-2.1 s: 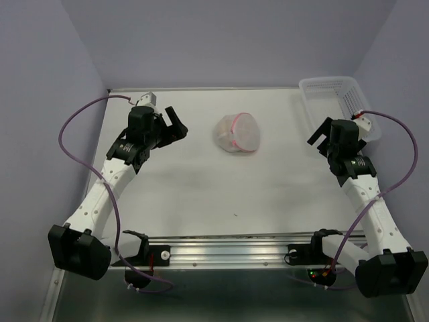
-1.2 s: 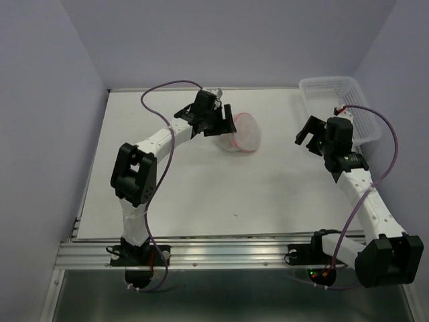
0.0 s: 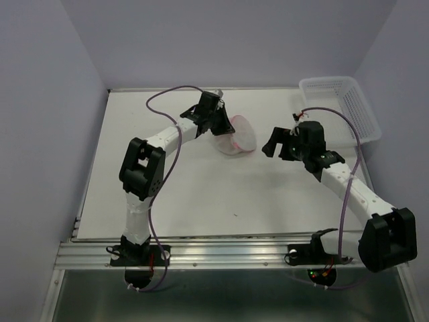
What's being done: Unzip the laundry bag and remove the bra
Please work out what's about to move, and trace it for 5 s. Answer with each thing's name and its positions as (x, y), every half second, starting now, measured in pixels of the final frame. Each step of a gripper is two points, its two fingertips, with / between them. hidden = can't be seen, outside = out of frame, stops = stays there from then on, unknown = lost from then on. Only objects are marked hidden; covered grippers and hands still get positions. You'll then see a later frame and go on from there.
white mesh laundry bag with pink zipper: (235, 135) (232, 139) (229, 142) (228, 142) (227, 144) (227, 144) (226, 144) (224, 144) (226, 142) (231, 139) (229, 136)
beige bra: (231, 137) (228, 141) (226, 144) (226, 144) (225, 145) (225, 145) (225, 145) (223, 146) (224, 145) (228, 142) (226, 140)
robot's left gripper: (234, 131)/(234, 131) (231, 134)/(231, 134) (231, 136)/(231, 136) (232, 137)/(232, 137) (231, 138)/(231, 138) (231, 138)/(231, 138) (227, 137)/(227, 137) (224, 136)/(224, 136) (228, 132)/(228, 132) stops
robot's right gripper: (264, 148)/(283, 150) (237, 158)/(251, 160) (231, 157)/(240, 157) (231, 156)/(236, 156) (230, 150)/(233, 151) (232, 150)/(233, 150) (235, 152)/(235, 152) (235, 150)/(235, 150) (234, 151)/(234, 151) (235, 159)/(235, 158) (235, 163)/(236, 162)

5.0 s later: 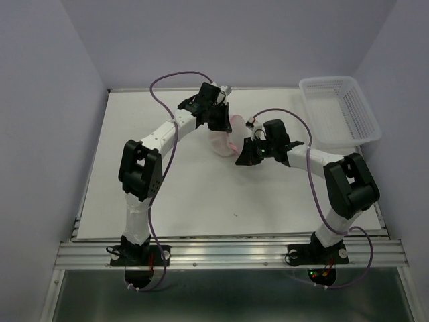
white mesh laundry bag with pink zipper: (229, 135) (227, 140) (228, 140) (230, 143) (229, 144) stops
beige bra: (226, 140) (225, 143) (226, 144) (227, 146) (227, 146) (227, 146) (226, 147) (226, 148) stops
robot's left gripper: (231, 131)/(231, 131) (231, 137)/(231, 137) (232, 138)/(232, 138) (233, 141)/(233, 141) (231, 142)/(231, 142) (231, 142)/(231, 142) (230, 142)/(230, 142) (230, 142)/(230, 142) (230, 143)/(230, 143) (228, 138)/(228, 138) (225, 140)/(225, 140)
robot's right gripper: (235, 163)/(236, 163) (231, 154)/(235, 153) (230, 155)/(235, 154) (233, 158)/(239, 158) (233, 157)/(239, 157) (233, 159)/(239, 159) (230, 157)/(235, 157) (233, 156)/(236, 156) (236, 156)/(236, 156) (239, 158)/(239, 158) (243, 164)/(243, 164)

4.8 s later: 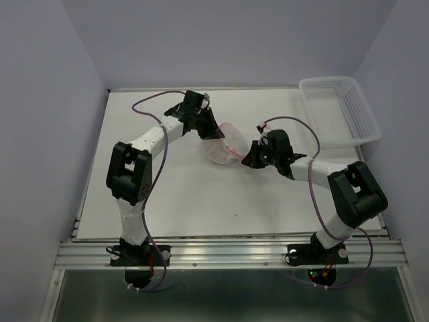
white mesh laundry bag with pink zipper: (226, 144) (227, 146) (223, 148) (221, 151) (220, 152) (222, 148) (227, 144) (227, 150) (229, 153) (230, 155) (228, 149)
beige bra: (223, 148) (223, 150) (221, 152) (220, 154) (219, 155) (220, 154) (223, 151) (225, 153) (228, 155) stops
robot's left gripper: (223, 136)/(223, 136) (216, 143)/(233, 136) (203, 147)/(221, 139) (212, 156)/(224, 150) (221, 153)/(221, 153) (209, 144)/(209, 144) (197, 138)/(212, 129) (189, 158)/(205, 149) (208, 170)/(221, 160) (222, 159)/(222, 159) (217, 145)/(217, 145)
robot's right gripper: (242, 162)/(242, 162) (242, 164)/(242, 164) (225, 166)/(225, 166) (219, 164)/(219, 164) (223, 164)/(223, 164) (248, 154)/(248, 154) (250, 149)/(250, 149) (230, 174)/(230, 174) (225, 175)/(225, 175) (229, 173)/(229, 173) (252, 158)/(252, 158)

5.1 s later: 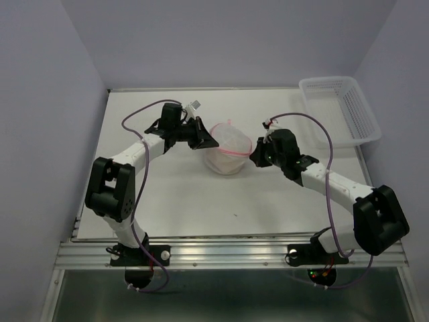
white mesh laundry bag with pink zipper: (228, 148) (231, 150) (233, 154) (231, 156) (229, 156) (234, 154) (236, 149) (239, 149) (241, 151) (242, 153) (243, 154)
beige bra: (225, 156) (229, 155) (230, 160) (229, 162) (227, 162) (230, 162) (233, 158) (235, 157) stops
robot's left gripper: (217, 144)/(217, 144) (206, 146)/(219, 139) (214, 165)/(226, 158) (228, 160)/(228, 160) (222, 157)/(222, 157) (223, 156)/(223, 156) (224, 155)/(224, 155) (221, 149)/(226, 150) (216, 150)/(228, 148) (218, 154)/(227, 151) (220, 149)/(229, 146)
robot's right gripper: (252, 156)/(252, 156) (235, 168)/(235, 168) (229, 170)/(229, 170) (232, 172)/(232, 172) (246, 171)/(246, 171) (258, 166)/(258, 166) (262, 154)/(262, 154) (261, 154)/(261, 154) (255, 164)/(255, 164) (255, 167)/(255, 167) (257, 170)/(257, 170)

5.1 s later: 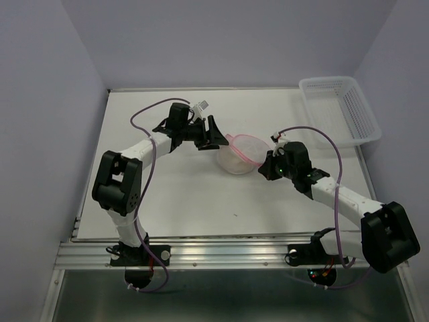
robot's left gripper: (219, 146)/(228, 143) (220, 147)/(225, 146) (221, 154)/(232, 150) (224, 153)/(224, 153) (229, 156)/(229, 156) (229, 155)/(229, 155) (229, 156)/(229, 156) (230, 158)/(230, 158) (230, 158)/(230, 158) (227, 158)/(227, 158) (230, 141)/(230, 141)
robot's right gripper: (257, 170)/(257, 170) (258, 171)/(258, 171) (256, 173)/(256, 173) (253, 176)/(261, 173) (243, 144)/(258, 139) (254, 146)/(256, 146) (269, 161)/(284, 170) (243, 147)/(260, 149) (238, 149)/(254, 147) (253, 149)/(262, 148) (285, 155)/(290, 159)

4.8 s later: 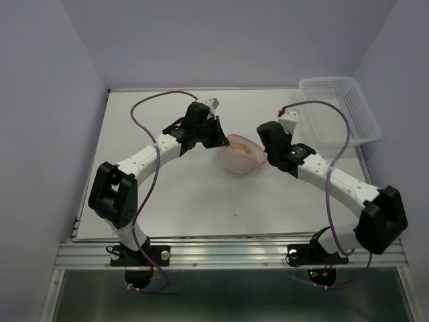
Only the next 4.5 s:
white mesh laundry bag with pink zipper: (243, 155) (251, 165) (253, 169) (254, 171) (254, 172) (244, 135) (251, 123) (248, 147) (243, 160) (240, 162)
beige bra: (239, 156) (238, 154) (239, 156) (240, 157) (240, 157) (234, 134) (248, 126) (272, 105) (310, 101) (332, 117)
robot's left gripper: (229, 144)/(229, 144) (231, 144)/(231, 144) (230, 148)/(230, 148) (229, 149)/(229, 149) (228, 150)/(228, 150) (225, 150)/(225, 150) (220, 143)/(220, 143) (216, 143)/(216, 143) (209, 150)/(209, 150) (203, 155)/(208, 152)
robot's right gripper: (275, 141)/(279, 142) (275, 165)/(287, 170) (237, 152)/(252, 151) (231, 154)/(248, 152) (238, 154)/(238, 154) (232, 132)/(232, 132) (252, 118)/(252, 118) (260, 109)/(260, 109) (331, 72)/(331, 72) (335, 89)/(355, 101)

